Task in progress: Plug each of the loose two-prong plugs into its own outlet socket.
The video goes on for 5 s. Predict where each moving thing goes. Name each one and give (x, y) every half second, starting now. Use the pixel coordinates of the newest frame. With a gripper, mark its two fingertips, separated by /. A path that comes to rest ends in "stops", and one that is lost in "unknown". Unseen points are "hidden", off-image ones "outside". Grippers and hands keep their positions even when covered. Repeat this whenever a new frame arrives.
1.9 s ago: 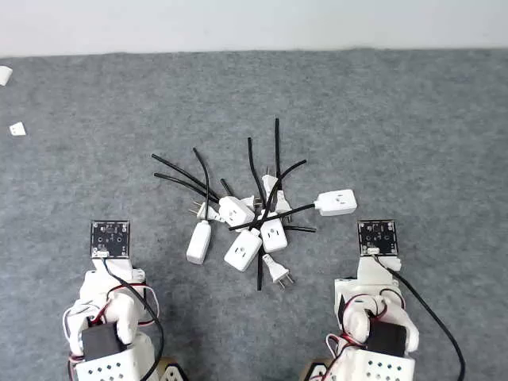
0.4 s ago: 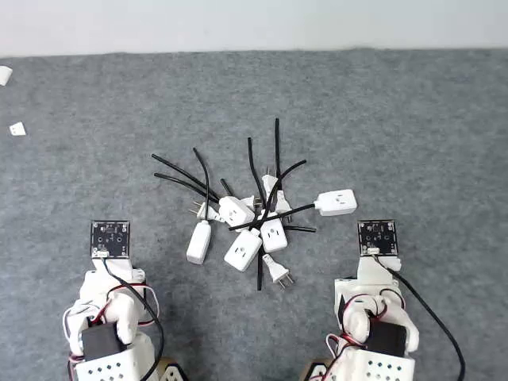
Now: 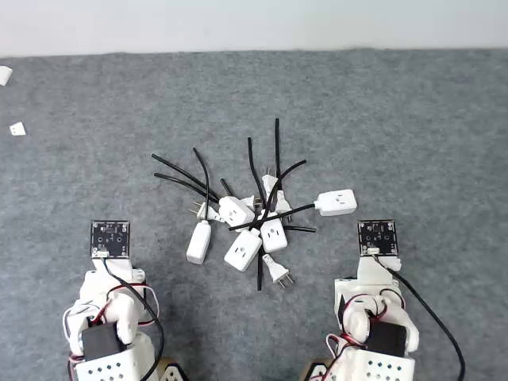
white outlet socket with black cord: (201, 226) (201, 226) (201, 226) (201, 226) (201, 226) (201, 226) (201, 226) (200, 225) (183, 223) (178, 223) (178, 223)
left gripper: (131, 274)/(136, 274) (131, 274)/(136, 274) (131, 274)/(136, 274) (130, 247)/(136, 246) (129, 220)/(136, 218) (173, 233)/(180, 234) (207, 254)/(213, 257) (201, 258)/(208, 260) (181, 254)/(188, 255) (176, 240)/(197, 240) (169, 244)/(213, 244)
right gripper: (354, 281)/(348, 281) (354, 281)/(348, 281) (354, 281)/(348, 281) (349, 272)/(343, 272) (344, 263)/(338, 264) (347, 261)/(342, 263) stops

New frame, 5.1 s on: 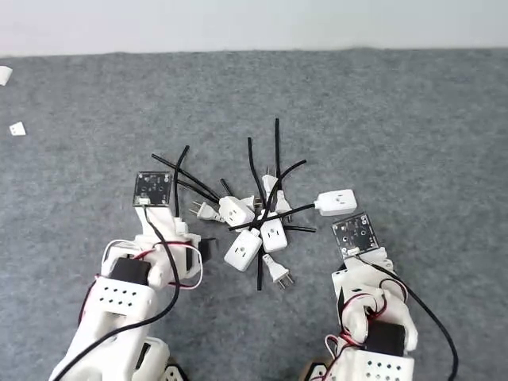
white outlet socket with black cord: (178, 223) (178, 223) (178, 223) (177, 226) (176, 239) (187, 246) (180, 244) (186, 245) stops
left gripper: (167, 246)/(216, 246) (156, 246)/(208, 241) (164, 245)/(209, 246) (164, 245)/(188, 247) (164, 256)/(186, 259) (173, 264)/(196, 268) (167, 264)/(190, 267) (172, 264)/(195, 267) (173, 262)/(198, 263) stops
right gripper: (348, 264)/(342, 266) (348, 264)/(342, 266) (348, 264)/(342, 266) (348, 264)/(342, 266) (349, 264)/(342, 266) (349, 267)/(343, 269) (361, 244)/(353, 248) (298, 251)/(282, 260) (280, 260)/(260, 280) (279, 260)/(260, 277) (280, 257)/(263, 273)

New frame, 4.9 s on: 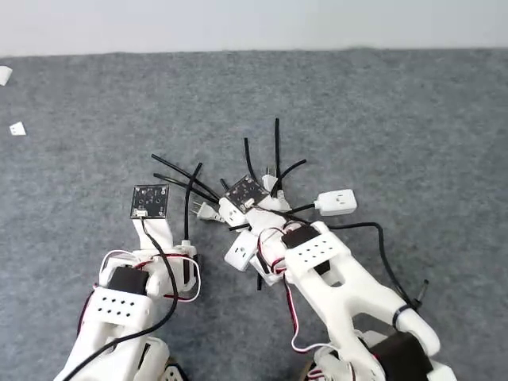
white outlet socket with black cord: (186, 245) (186, 245) (186, 245) (179, 244) (172, 243) stops
white outlet socket with black cord: (252, 234) (252, 234) (252, 233) (244, 234) (237, 235) (227, 237) (223, 237) stops
white two-prong plug with black cord: (263, 249) (263, 249) (263, 248) (265, 245) (268, 241) (257, 225) (218, 202) (172, 219) (162, 233) (170, 241) (194, 252)
left gripper: (172, 262)/(198, 263) (169, 262)/(197, 260) (169, 262)/(197, 260) (162, 260)/(187, 260) (154, 257)/(177, 259) (153, 256)/(174, 259) (150, 256)/(171, 257) (146, 252)/(162, 252) (148, 253)/(160, 255) (139, 246)/(150, 247) (122, 239)/(136, 238)
right gripper: (281, 257)/(263, 273) (277, 258)/(262, 271) (275, 258)/(264, 268) (277, 252)/(266, 262) (280, 246)/(269, 256) (270, 230)/(258, 240) (236, 209)/(226, 219) (194, 227)/(185, 237) (185, 242)/(176, 253) (189, 249)/(179, 259) (207, 257)/(196, 266)

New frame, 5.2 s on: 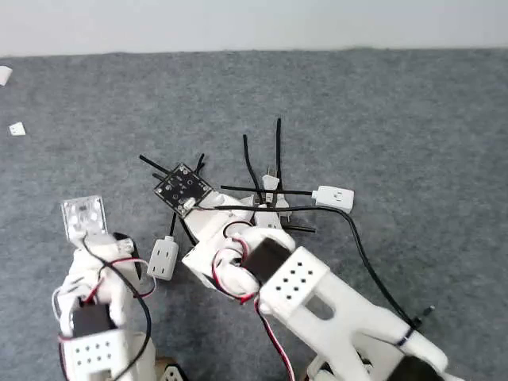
white outlet socket with black cord: (169, 242) (171, 241) (171, 241) (171, 239) (171, 239) (172, 239) (192, 233) (212, 227) (202, 232) (182, 238) (177, 236)
white two-prong plug with black cord: (205, 258) (275, 222) (297, 229) (296, 227) (296, 227) (295, 226) (305, 236) (315, 246) (310, 247) (314, 249) (315, 249)
left gripper: (115, 237)/(131, 237) (152, 250)/(180, 247) (156, 250)/(182, 252) (158, 235)/(183, 236) (158, 238)/(181, 241) (159, 241)/(179, 245) (181, 237)/(203, 241) (203, 233)/(227, 236) (190, 245)/(215, 247) (170, 242)/(196, 241) (165, 243)/(192, 243)
right gripper: (215, 262)/(204, 270) (284, 233)/(271, 237) (305, 244)/(291, 247) (304, 242)/(290, 245) (304, 242)/(289, 245) (303, 242)/(289, 245) (311, 250)/(297, 253) (319, 258)/(305, 261) (317, 260)/(301, 264) (318, 260)/(299, 265) (302, 258)/(278, 265)

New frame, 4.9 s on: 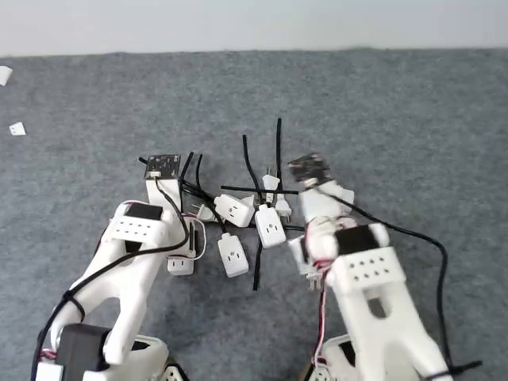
white outlet socket with black cord: (181, 236) (162, 238) (160, 231) (160, 231) (178, 234) (215, 244) (220, 247) stops
white outlet socket with black cord: (227, 239) (227, 239) (231, 224) (240, 221) (264, 208) (286, 216) (291, 217) stops
white outlet socket with black cord: (265, 212) (265, 212) (266, 211) (268, 207) (289, 192) (295, 191) stops
white outlet socket with black cord: (221, 202) (221, 201) (226, 198) (228, 198) (228, 179) (233, 177) stops
white outlet socket with black cord: (318, 197) (318, 197) (318, 197) (318, 197) (330, 190) (337, 189) stops
white two-prong plug with black cord: (315, 249) (317, 249) (317, 249) (317, 249) (326, 244) hidden (333, 241) stops
white two-prong plug with black cord: (232, 220) (232, 220) (232, 221) (234, 217) (244, 206) (249, 207) stops
white two-prong plug with black cord: (220, 198) (220, 198) (221, 198) (224, 198) (233, 194) stops
white two-prong plug with black cord: (266, 210) (266, 210) (268, 211) (267, 206) hidden (288, 192) stops
white two-prong plug with black cord: (280, 183) (280, 183) (280, 183) (284, 182) (300, 175) (306, 174) stops
left gripper: (169, 241)/(195, 242) (151, 248)/(177, 244) (148, 240)/(175, 237) (148, 240)/(175, 237) (168, 240)/(194, 242) (206, 250)/(231, 253) (208, 256)/(243, 260) (201, 258)/(241, 265) (175, 255)/(215, 258) (150, 251)/(189, 251) (145, 251)/(183, 250)
right gripper: (319, 255)/(294, 261) (236, 270)/(214, 283) (248, 243)/(232, 254) (255, 242)/(238, 253) (273, 216)/(256, 222) (292, 214)/(275, 219) (312, 250)/(294, 255) (320, 249)/(302, 253) (328, 249)/(310, 253) (336, 249)/(317, 253) (337, 250)/(318, 254)

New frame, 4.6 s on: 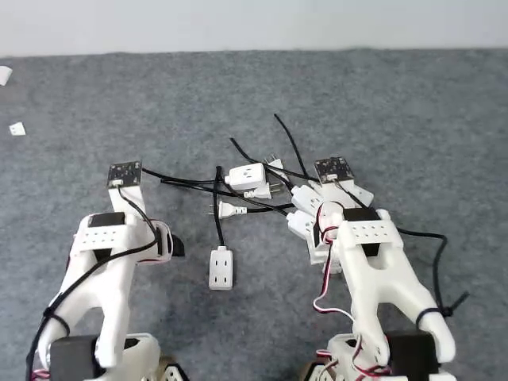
white outlet socket with black cord: (295, 191) (295, 191) (295, 191) (295, 191) (295, 191) (294, 190) (291, 189) (287, 181) stops
white two-prong plug with black cord: (333, 241) (332, 242) (332, 242) (332, 240) (332, 239) (333, 238) (332, 238) (344, 218) (322, 206) (227, 237) (203, 252)
left gripper: (145, 251)/(183, 250) (145, 251)/(183, 250) (145, 251)/(183, 250) (145, 251)/(183, 250) (145, 251)/(183, 250) (145, 251)/(183, 250) (145, 251)/(183, 250) (147, 250)/(185, 250) (147, 249)/(185, 252) (156, 252)/(177, 262) (155, 253)/(172, 267)
right gripper: (337, 249)/(318, 253) (337, 250)/(318, 254) (337, 250)/(318, 255) (338, 246)/(321, 250) (339, 243)/(323, 246) (339, 241)/(325, 243) (339, 246)/(325, 248) (352, 227)/(337, 229) (332, 214)/(318, 219) (249, 251)/(239, 260) (225, 264)/(215, 275)

